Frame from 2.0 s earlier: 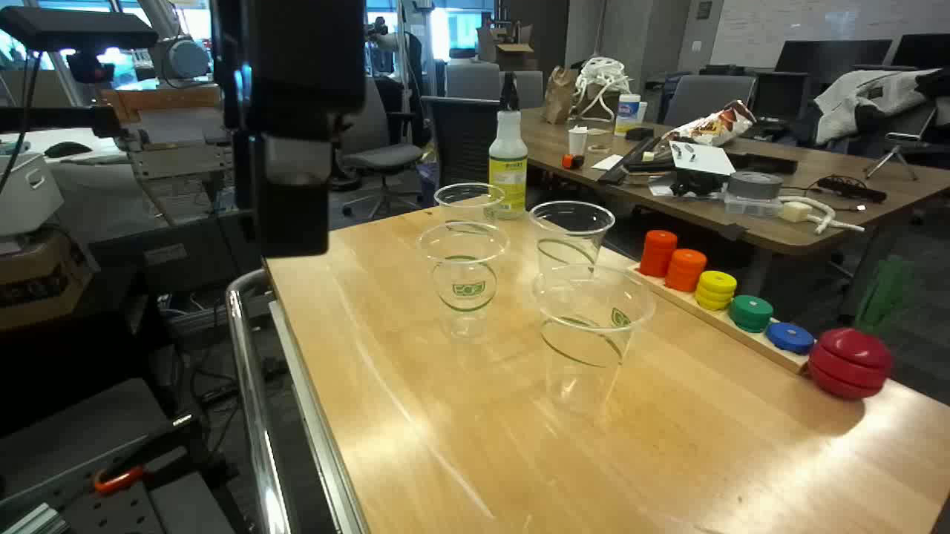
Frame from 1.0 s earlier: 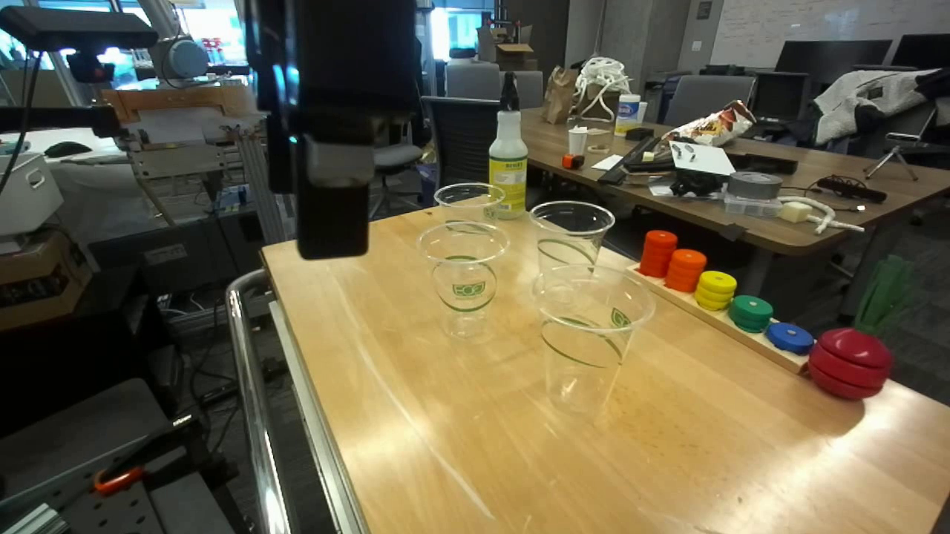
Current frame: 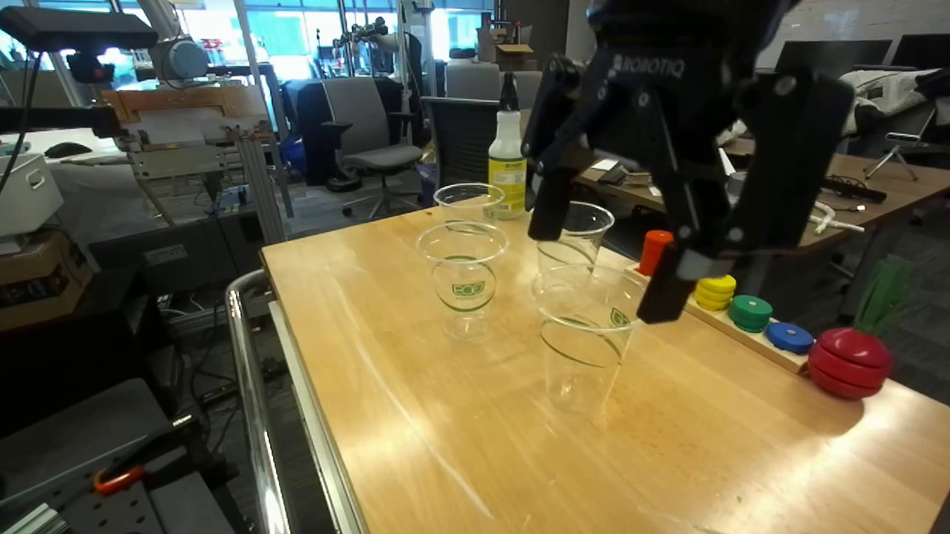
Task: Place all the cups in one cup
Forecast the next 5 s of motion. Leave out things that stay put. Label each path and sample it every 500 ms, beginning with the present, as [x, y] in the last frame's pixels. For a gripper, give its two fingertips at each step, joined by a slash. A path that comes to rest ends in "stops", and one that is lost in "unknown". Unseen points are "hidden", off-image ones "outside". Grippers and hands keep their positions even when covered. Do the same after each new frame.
clear plastic cup: [588, 338] [588, 338] [587, 340] [587, 343] [588, 349] [596, 288] [598, 148] [604, 66] [599, 95] [581, 133] [561, 159]
gripper: [656, 320]/[546, 246] [687, 393]/[586, 305] [677, 411]/[602, 323] [630, 383]/[606, 353] [621, 365]/[615, 360] [626, 334]/[621, 327] [638, 122]/[632, 118] [633, 17]/[627, 16] [637, 79]/[632, 77] [605, 126]/[601, 124] [592, 157]/[588, 154]

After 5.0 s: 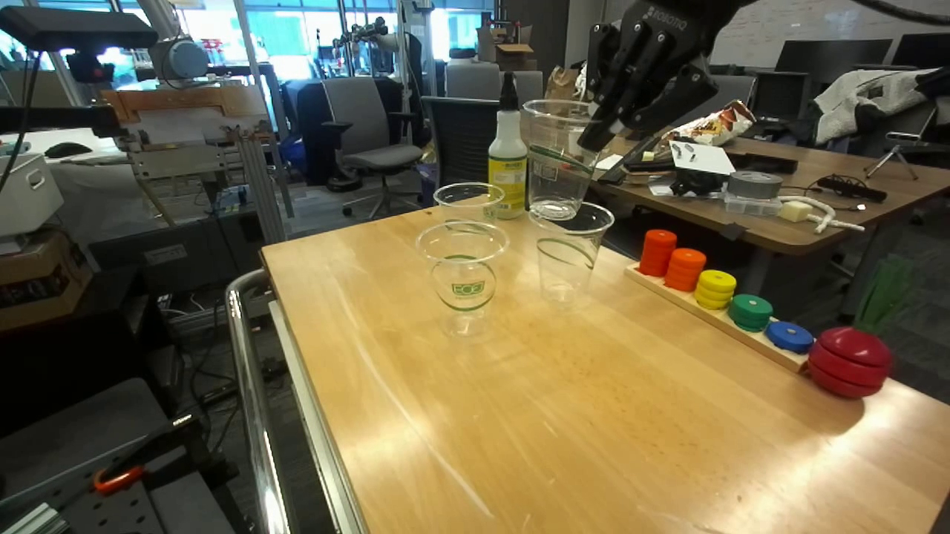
clear plastic cup: [561, 159] [568, 201] [582, 248] [580, 249] [580, 249] [580, 249] [580, 249] [587, 252] [595, 257] [591, 254] [595, 194]
clear plastic cup: [568, 251] [572, 251] [582, 252] [580, 254] [580, 254] [580, 254] [580, 254] [587, 257] [595, 263] [591, 260] [595, 202]
gripper: [592, 157]/[588, 154] [590, 182]/[585, 177] [622, 196]/[579, 167] [668, 203]/[590, 171] [652, 194]/[579, 168] [662, 207]/[592, 181] [673, 240]/[605, 215] [653, 272]/[609, 252] [629, 262]/[622, 259] [623, 256]/[618, 254] [632, 189]/[626, 187]

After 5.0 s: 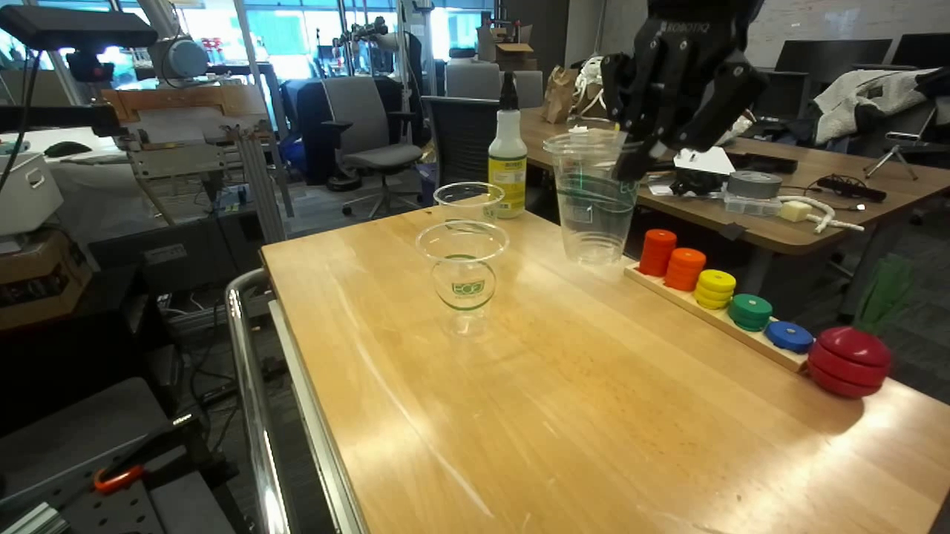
clear plastic cup: [595, 194] [538, 190] [481, 186] [465, 211] [476, 256] [476, 277] [478, 277] [479, 277] [479, 277] [479, 277] [493, 289]
clear plastic cup: [595, 202] [539, 197] [483, 193] [466, 218] [477, 261] [476, 282] [478, 282] [479, 282] [479, 282] [479, 282] [494, 295]
clear plastic cup: [465, 279] [465, 279] [465, 279] [470, 280] [478, 282] [476, 287] [478, 287] [479, 287] [479, 287] [479, 288] [496, 300]
gripper: [632, 189]/[626, 187] [571, 122]/[565, 121] [503, 158]/[498, 156] [482, 191]/[476, 188] [481, 205]/[467, 197] [526, 215]/[467, 190] [554, 222]/[476, 197] [562, 237]/[483, 210] [562, 270]/[486, 240] [543, 304]/[499, 284] [526, 285]/[517, 281]

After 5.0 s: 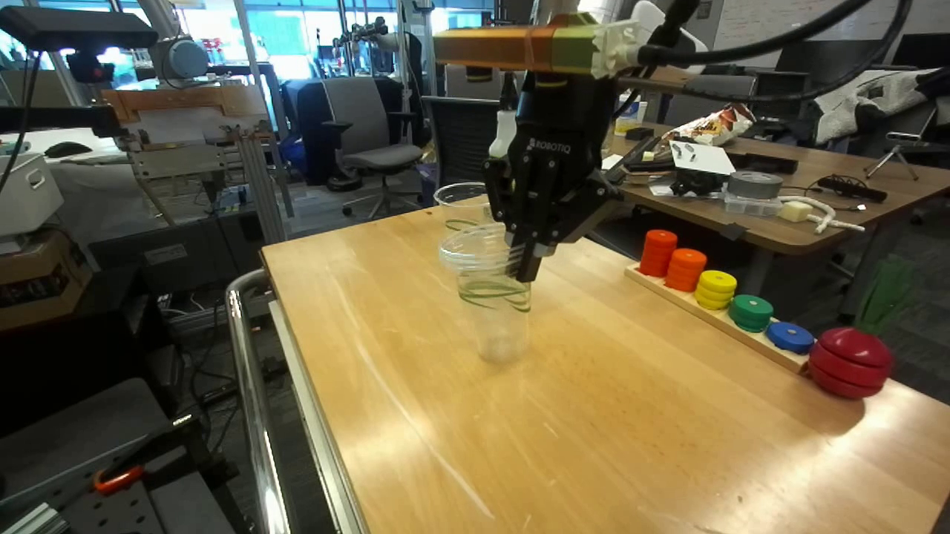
clear plastic cup: [493, 289] [501, 278] [486, 217] [468, 153] [462, 128] [464, 137] [467, 146] [478, 166] [481, 181] [474, 189] [468, 199]
clear plastic cup: [494, 295] [503, 284] [487, 223] [470, 159] [463, 134] [465, 143] [467, 152] [478, 172] [481, 187] [474, 195] [470, 205]
clear plastic cup: [496, 300] [504, 290] [488, 229] [471, 165] [464, 140] [465, 148] [467, 157] [478, 176] [481, 191] [475, 200] [471, 209]
gripper: [526, 285]/[517, 281] [529, 270]/[521, 267] [520, 99]/[511, 98] [482, 66]/[475, 64] [495, 117]/[490, 114] [501, 113]/[496, 109] [488, 136]/[482, 132] [503, 161]/[498, 158] [505, 179]/[500, 176] [497, 189]/[492, 185] [494, 189]/[481, 181]

